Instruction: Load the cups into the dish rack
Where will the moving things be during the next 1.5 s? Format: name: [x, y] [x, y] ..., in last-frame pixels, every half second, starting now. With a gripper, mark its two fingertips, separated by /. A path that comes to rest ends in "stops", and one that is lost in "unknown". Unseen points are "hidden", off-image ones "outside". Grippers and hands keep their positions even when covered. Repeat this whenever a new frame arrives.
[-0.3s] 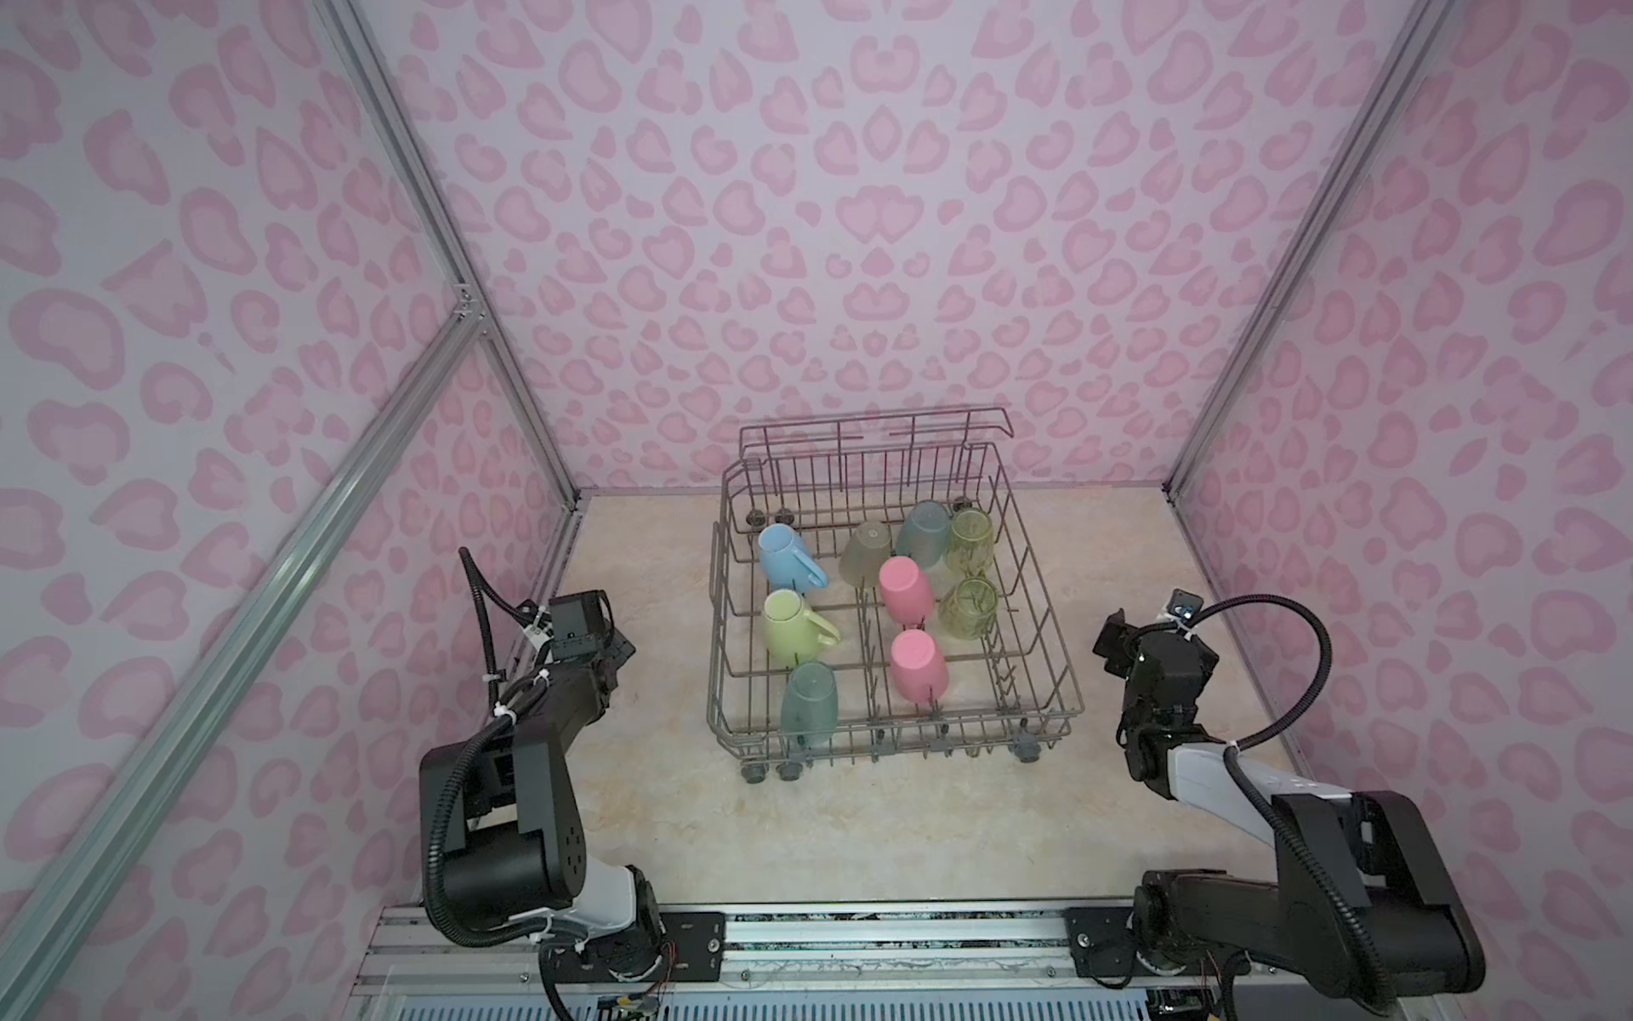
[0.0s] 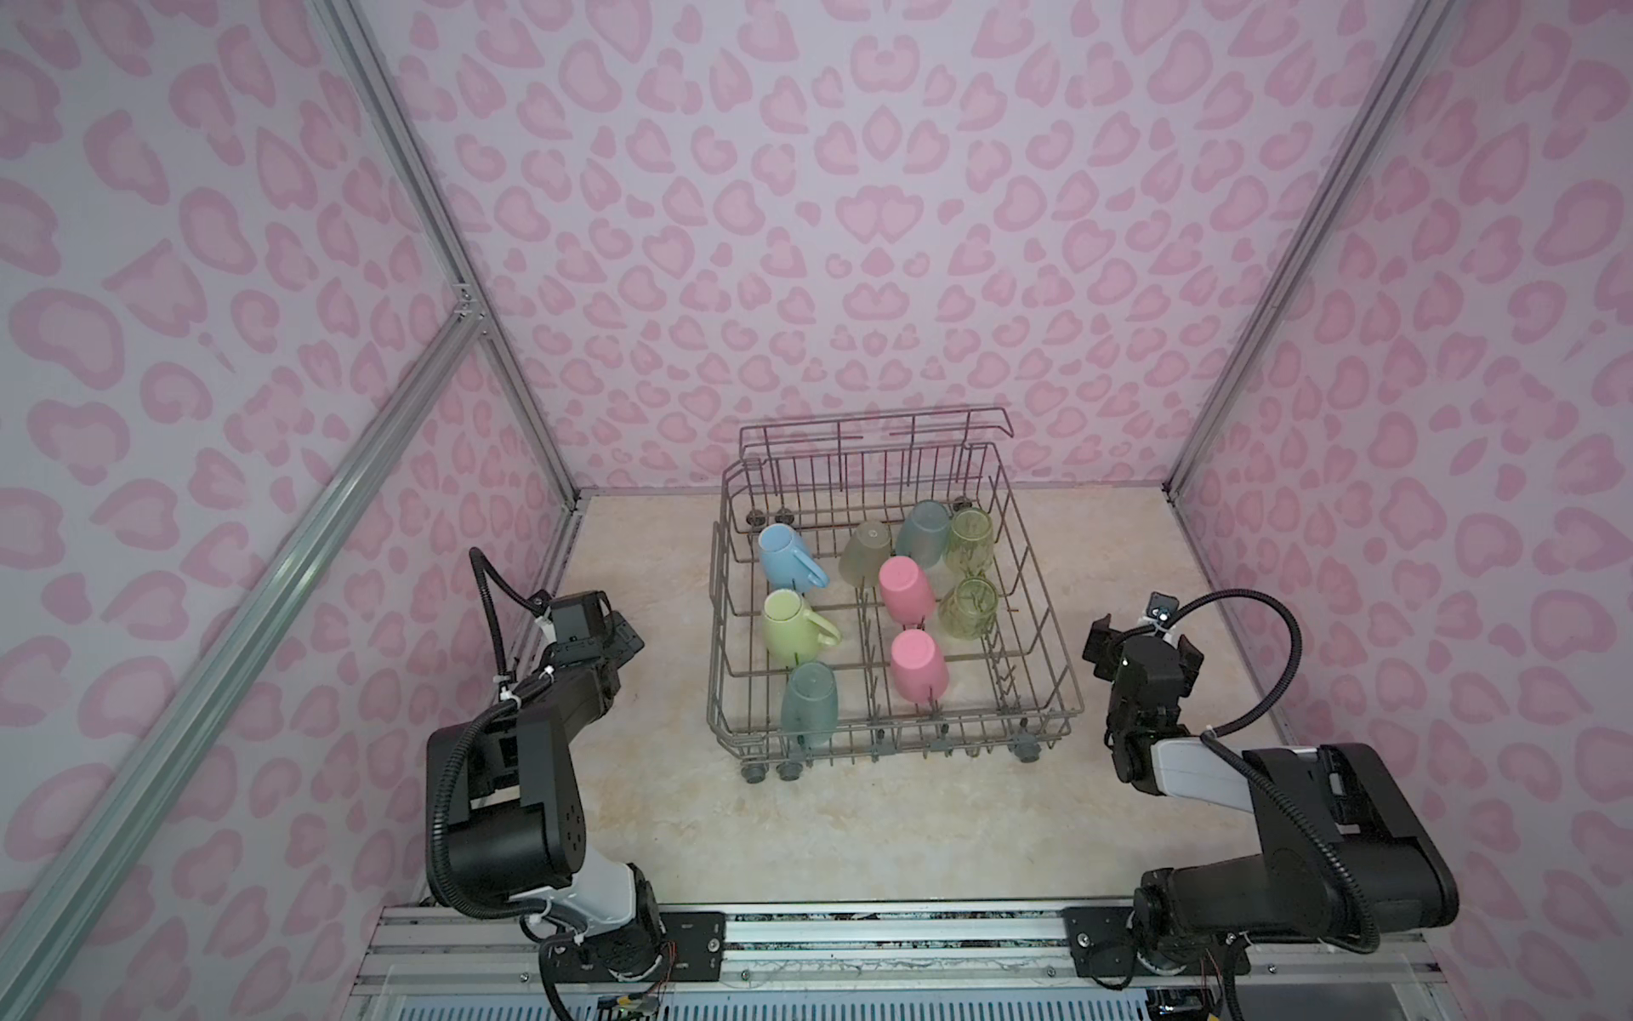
robot's left gripper: [563, 671]/[614, 632] [587, 650]/[642, 623] [612, 634]/[672, 620] [621, 632]/[682, 622]

